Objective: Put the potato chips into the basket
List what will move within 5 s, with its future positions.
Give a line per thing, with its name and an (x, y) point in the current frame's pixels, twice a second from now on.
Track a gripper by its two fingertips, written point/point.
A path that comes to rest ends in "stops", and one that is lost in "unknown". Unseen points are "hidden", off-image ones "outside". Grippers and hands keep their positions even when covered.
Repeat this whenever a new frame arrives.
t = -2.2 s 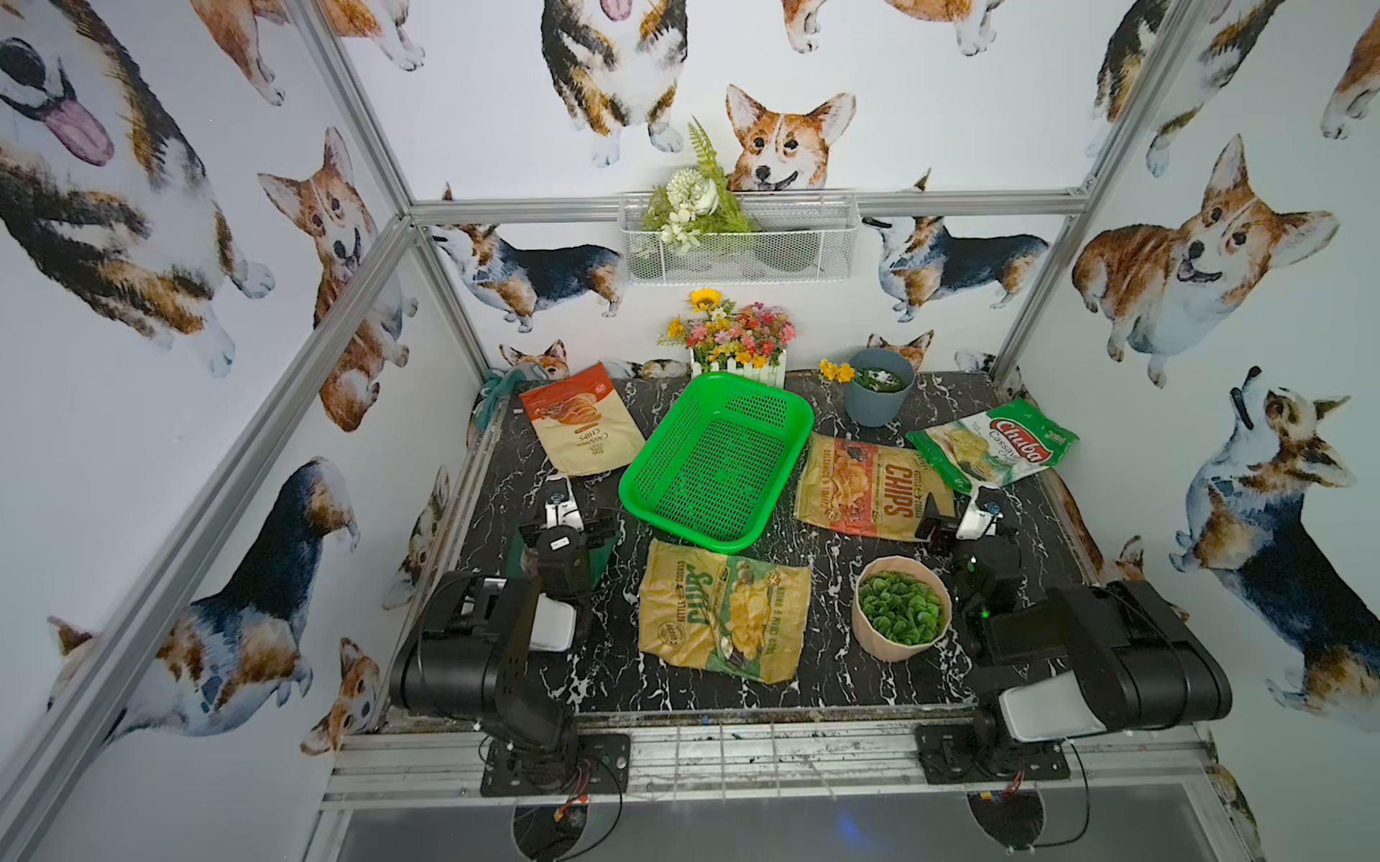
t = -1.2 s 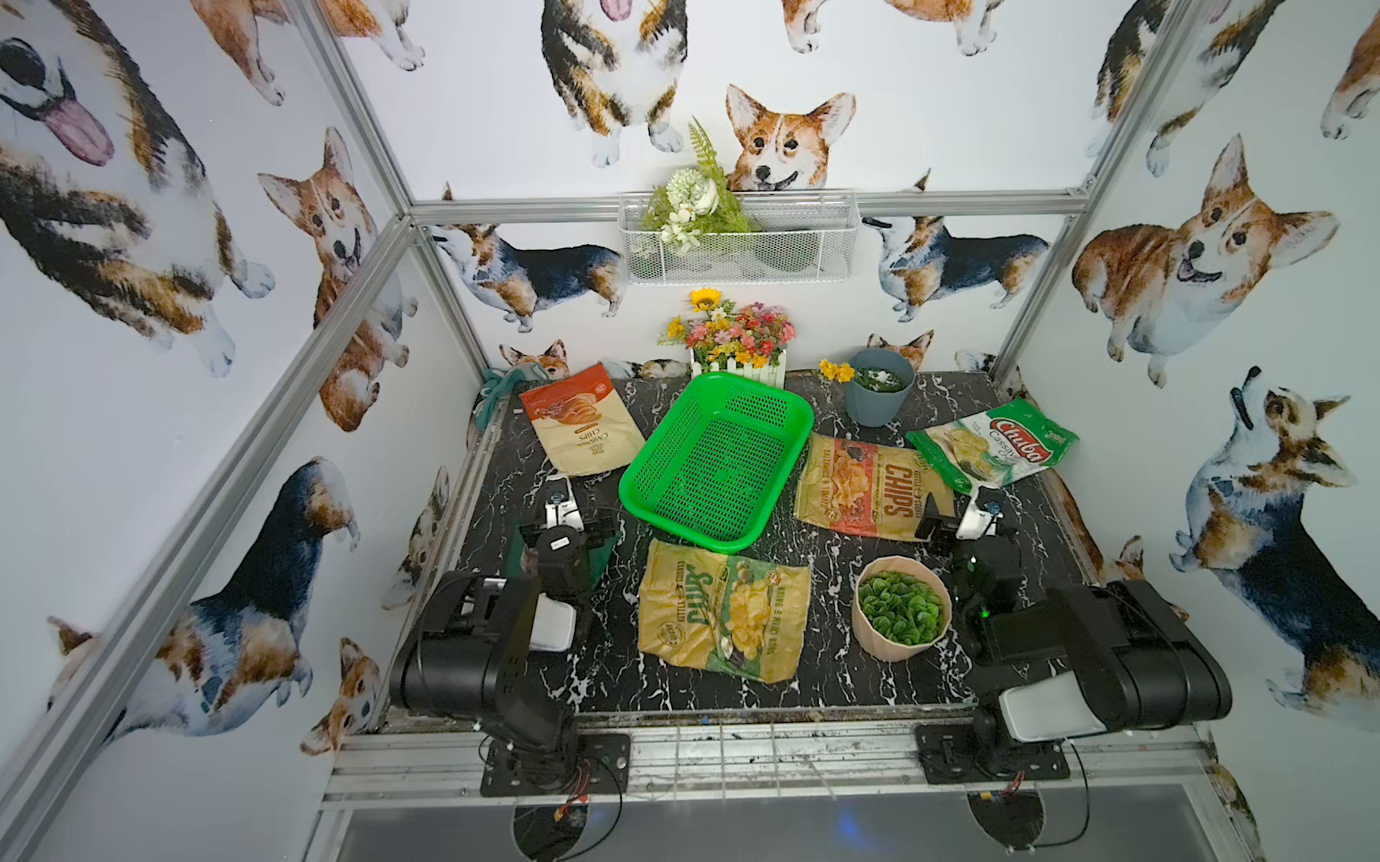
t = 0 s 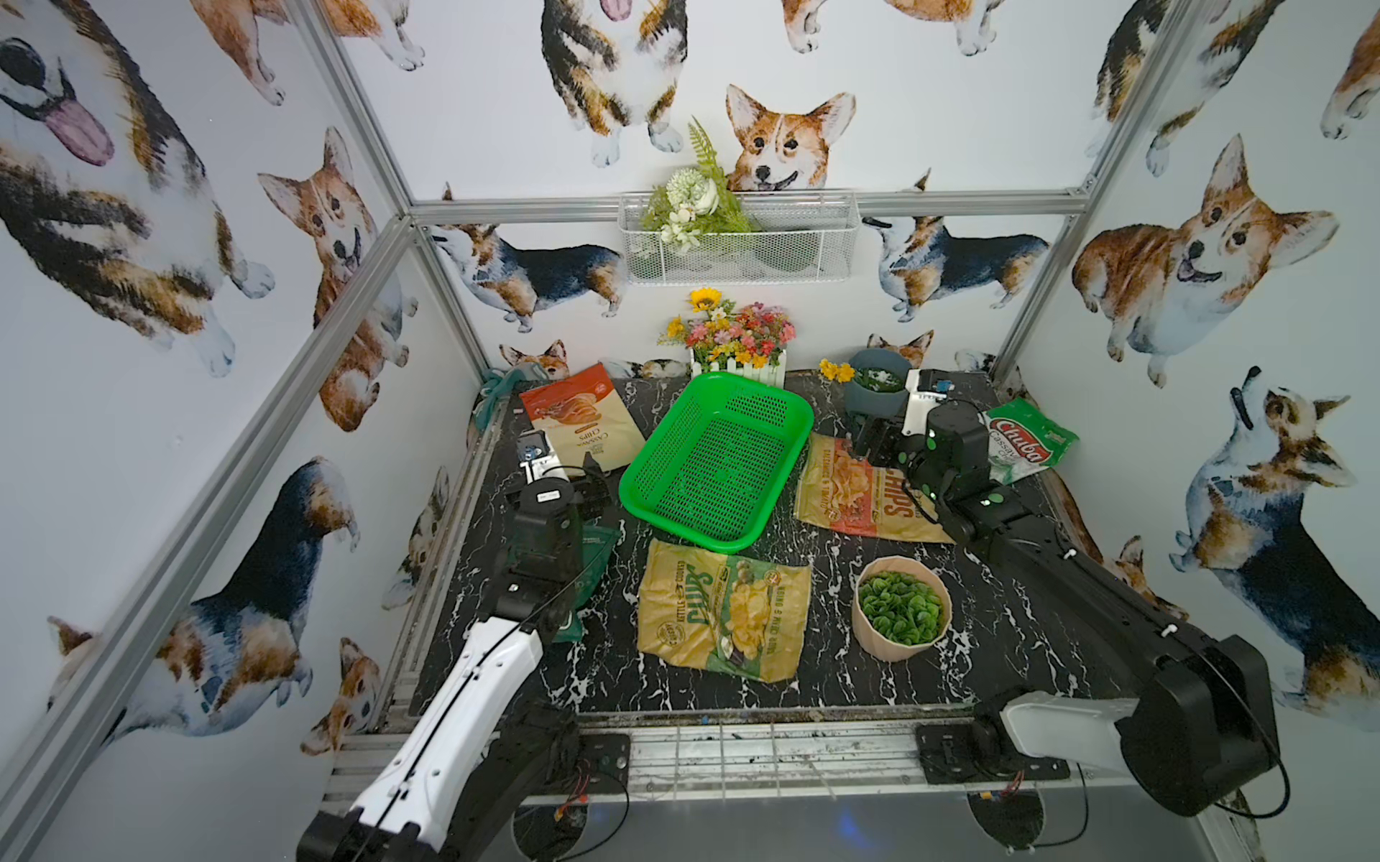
dark green REAL chip bag: (552, 582) (552, 582) (552, 582) (552, 582) (552, 582) (552, 582) (540, 574) (553, 519) (616, 449) (721, 433) (716, 472)
robot's left gripper: (537, 473)/(587, 458) (515, 539)/(542, 505) (476, 553)/(504, 518) (500, 557)/(533, 532) (513, 548)/(514, 547) (500, 563)/(530, 543) (507, 527)/(508, 527) (513, 464)/(514, 464) (584, 396)/(585, 395) (699, 387)/(700, 387) (707, 415)/(708, 415)
robot's right gripper: (852, 415)/(891, 420) (786, 435)/(819, 438) (766, 440)/(797, 443) (755, 445)/(784, 449) (755, 447)/(783, 452) (755, 448)/(784, 452) (755, 444)/(784, 447) (766, 430)/(797, 431) (774, 427)/(806, 427) (783, 419)/(817, 419) (785, 418)/(820, 418)

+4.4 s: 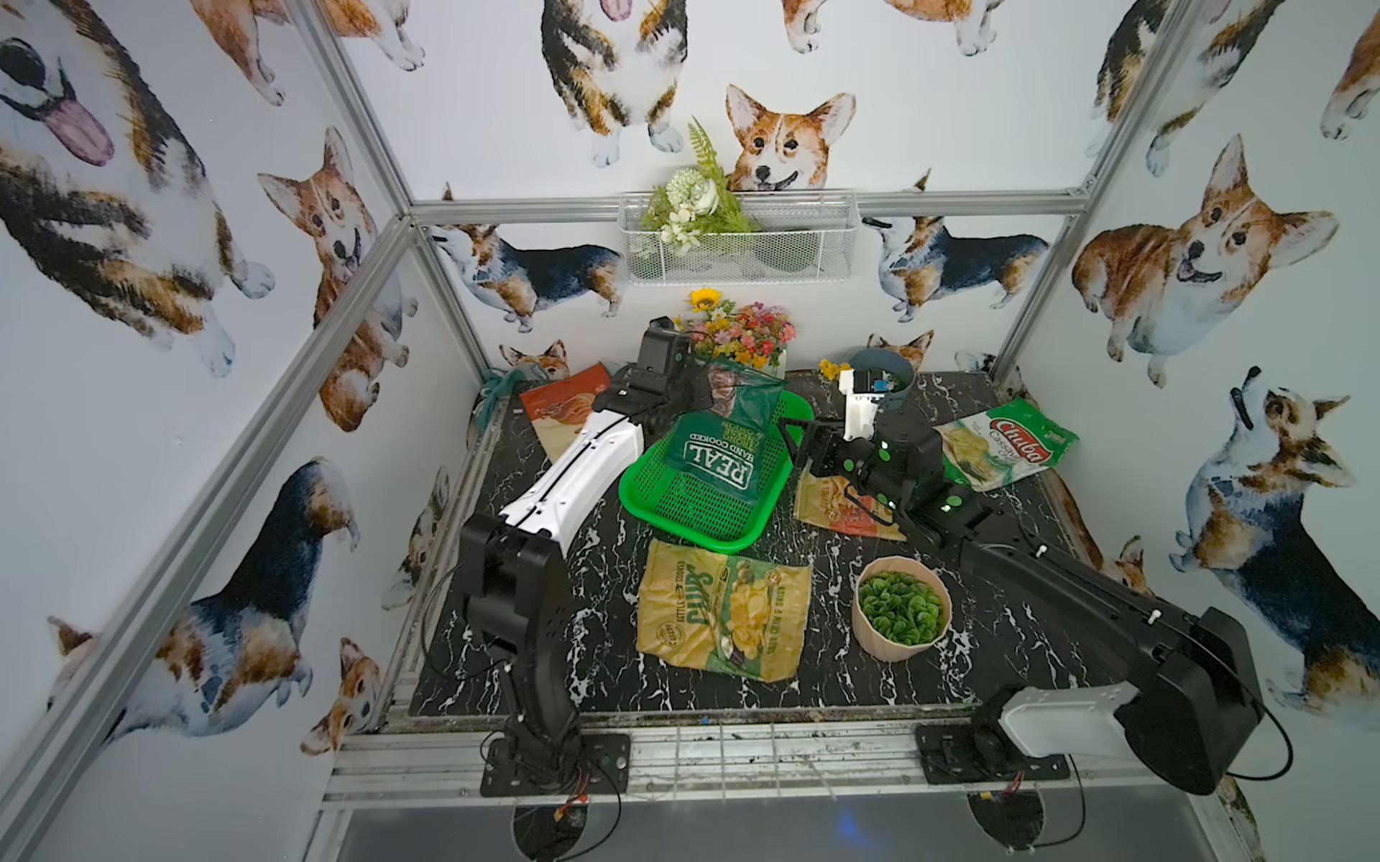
dark green REAL chip bag: (722, 427) (716, 472) stops
tan chip bag with green lettering: (722, 610) (722, 610) (722, 610) (722, 611) (722, 612) (722, 612) (722, 612) (722, 612) (705, 609) (682, 599) (684, 533)
robot's left gripper: (694, 384)/(695, 384) (704, 413)/(705, 412) (688, 415)/(713, 409) (695, 477)/(713, 473) (685, 493)/(703, 489) (661, 422)/(685, 415) (616, 576)/(651, 560) (623, 626)/(653, 608) (637, 587)/(638, 587) (634, 566)/(635, 566) (662, 488)/(662, 487)
robot's right gripper: (782, 421)/(816, 420) (787, 417)/(822, 416) (759, 418)/(779, 418) (716, 441)/(730, 441) (720, 461)/(742, 459) (723, 420)/(746, 419) (742, 432)/(763, 431) (734, 427)/(755, 427) stops

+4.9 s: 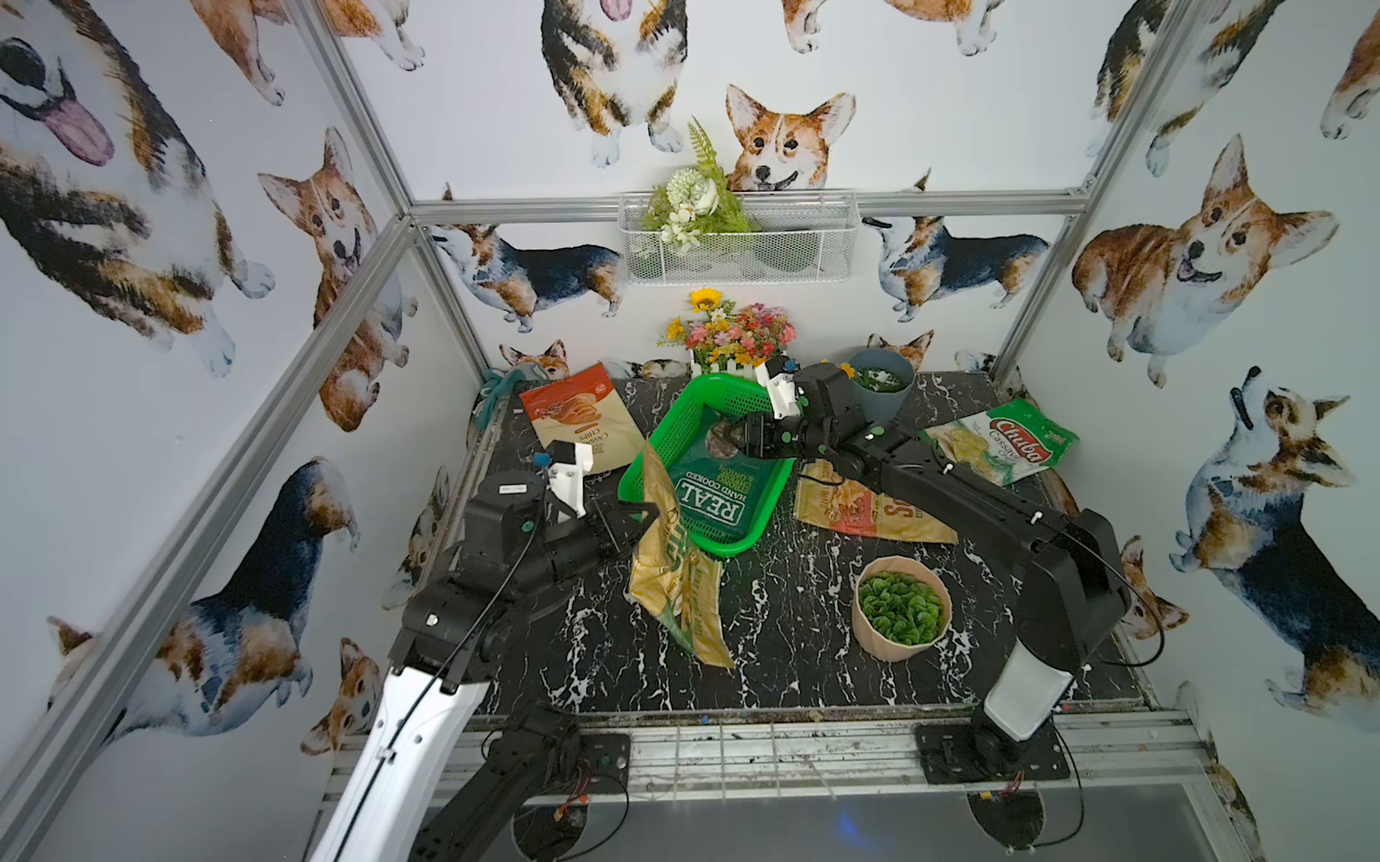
tan chip bag with green lettering: (675, 560) (709, 456) (709, 417) (707, 401) (716, 425) (709, 460) (703, 482) (690, 488) (707, 469) (721, 458) (726, 461)
robot's left gripper: (654, 509)/(655, 508) (676, 405)/(676, 405) (658, 361)/(659, 361) (683, 348)/(684, 347) (724, 404)/(724, 404) (680, 455)/(689, 447) (589, 471)/(615, 447) (503, 523)/(531, 500) (557, 482)/(593, 464) (633, 470)/(662, 460) (697, 452)/(721, 444)
robot's right gripper: (724, 433)/(744, 433) (770, 404)/(791, 405) (847, 376)/(869, 382) (847, 380)/(869, 386) (840, 388)/(863, 394) (823, 391)/(843, 397) (717, 455)/(739, 452) (672, 511)/(696, 500) (720, 473)/(745, 463) (708, 470)/(734, 462) (721, 475)/(747, 470)

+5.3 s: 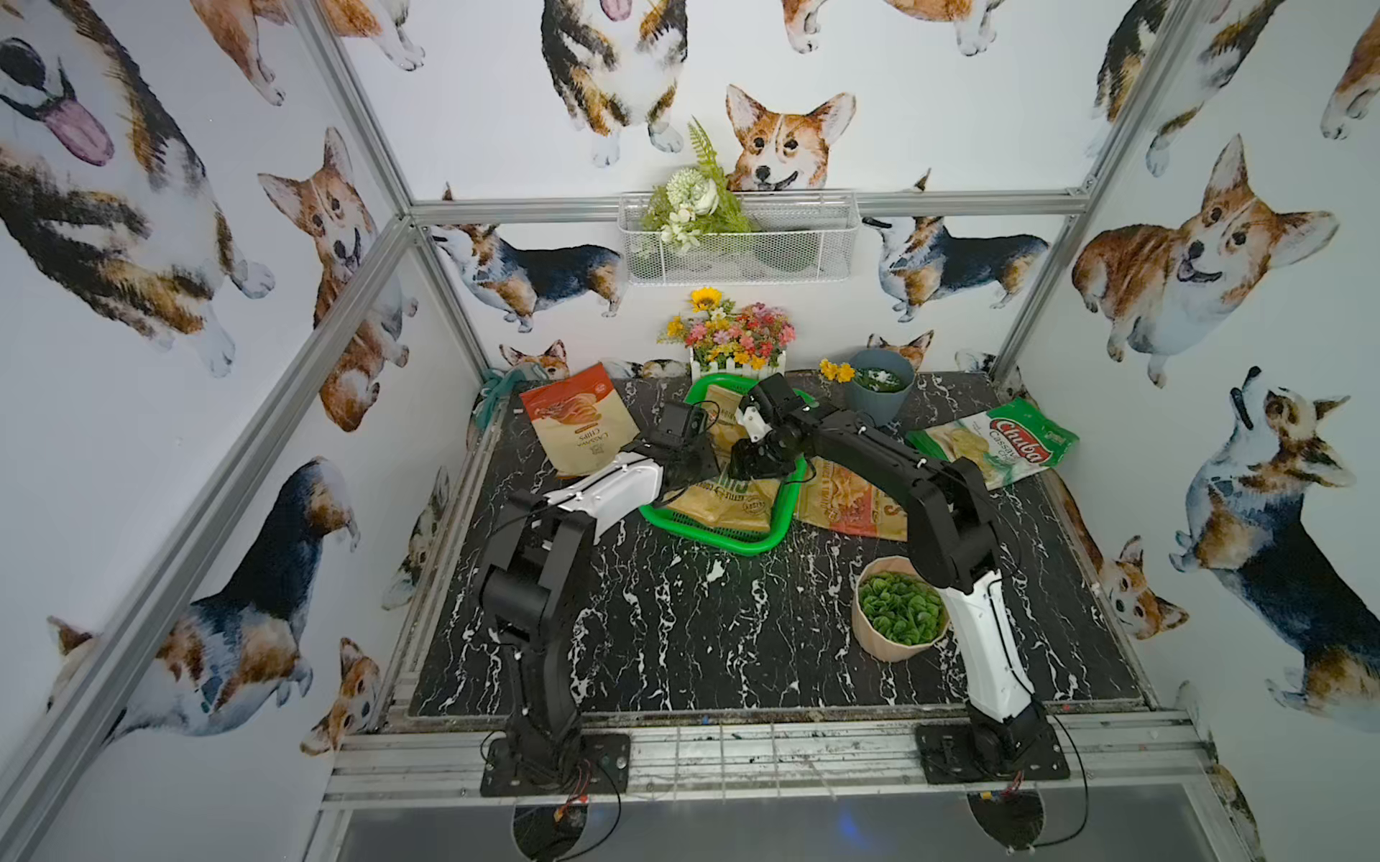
cream and red chip bag: (582, 422) (582, 422) (582, 422) (586, 422) (586, 422) (586, 422) (585, 419) (577, 405) (569, 390) (656, 402) (744, 413)
robot's left gripper: (694, 468)/(715, 460) (684, 487)/(703, 479) (684, 440)/(705, 431) (533, 439)/(559, 416) (542, 474)/(562, 449) (558, 478)/(574, 457) (562, 476)/(575, 458) (555, 435)/(556, 434) (544, 374)/(546, 373) (659, 366)/(660, 366) (759, 387)/(760, 387)
robot's right gripper: (730, 472)/(750, 470) (724, 452)/(744, 452) (715, 427)/(737, 427) (730, 426)/(753, 426) (732, 437)/(755, 437) (733, 444)/(756, 444) (733, 447)/(755, 447) (733, 445)/(756, 445) (741, 441)/(764, 440) (810, 398)/(834, 400) (837, 384)/(861, 388)

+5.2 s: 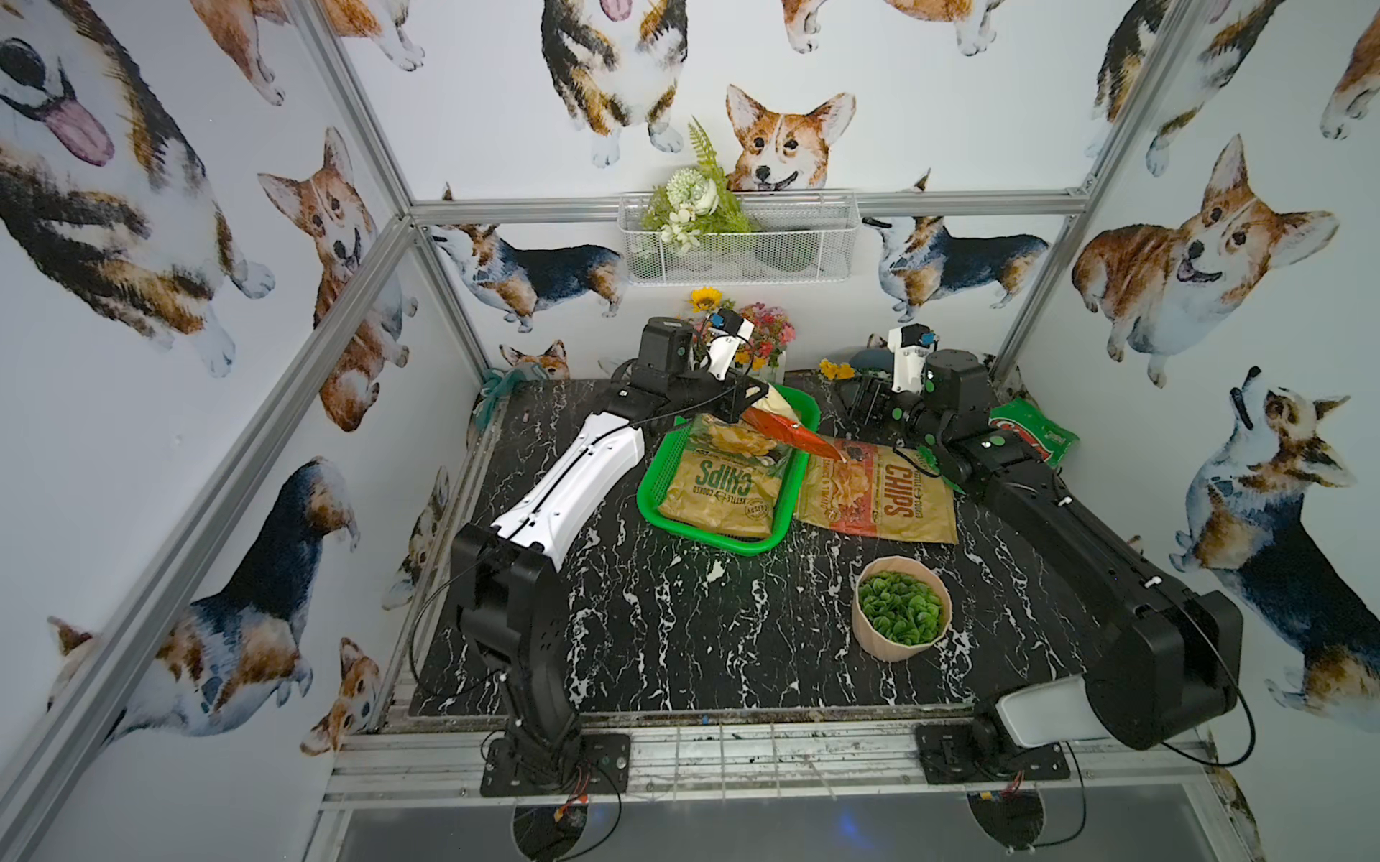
cream and red chip bag: (778, 418) (774, 422) (769, 426) (750, 445) (736, 460) stops
robot's left gripper: (764, 385)/(765, 386) (760, 371)/(761, 371) (754, 394)/(755, 395) (706, 450)/(707, 451) (682, 470)/(689, 471) (628, 445)/(650, 446) (597, 449)/(622, 447) (585, 442)/(610, 439) (586, 441)/(611, 438) (681, 452)/(705, 467) (712, 466)/(734, 485)
robot's right gripper: (837, 384)/(861, 388) (834, 394)/(857, 398) (833, 397)/(856, 401) (822, 404)/(844, 409) (808, 404)/(829, 409) (713, 465)/(737, 460) (700, 494)/(729, 480) (683, 487)/(712, 474) (708, 420)/(739, 416) (926, 403)/(954, 425) (984, 431)/(1008, 458)

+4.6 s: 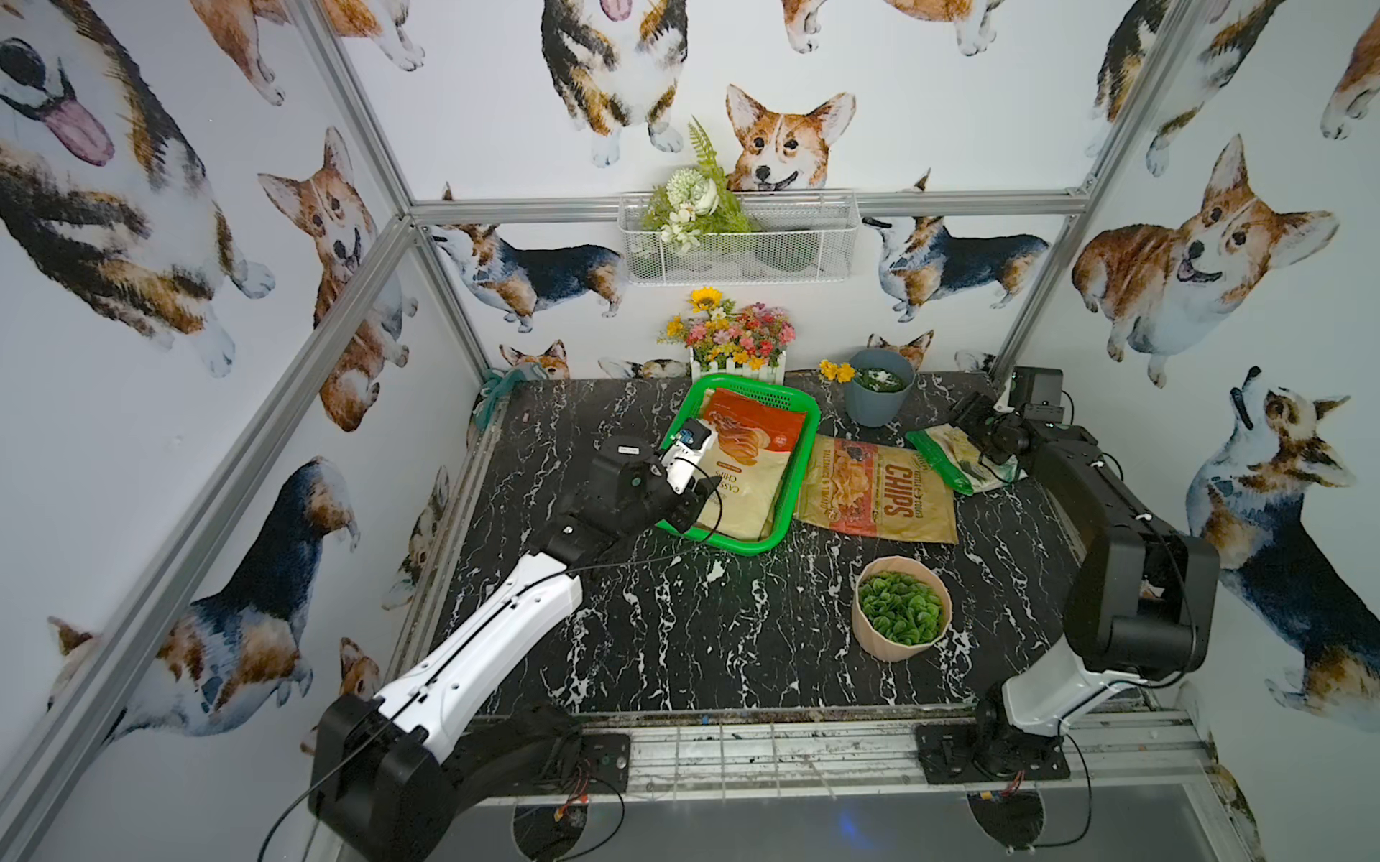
green and white Chuba chip bag: (992, 446) (986, 446) (980, 443) (977, 442) (970, 434) (933, 394) (897, 354) (847, 356) (774, 422) (732, 461) (734, 462)
robot's left gripper: (694, 460)/(717, 478) (713, 468)/(735, 487) (714, 473)/(736, 493) (710, 460)/(734, 478) (700, 462)/(725, 480) (700, 458)/(725, 474) (682, 443)/(710, 458) (616, 429)/(649, 433) (545, 448)/(577, 442) (548, 452)/(580, 446) (535, 456)/(566, 450)
robot's right gripper: (949, 409)/(976, 434) (991, 436)/(1015, 463) (997, 452)/(1008, 467) (1002, 454)/(1009, 463) (998, 468)/(1000, 470) (1007, 417)/(1007, 417) (954, 348)/(954, 348) (797, 357)/(797, 357) (743, 459)/(743, 459) (750, 476)/(750, 476) (768, 419)/(789, 422)

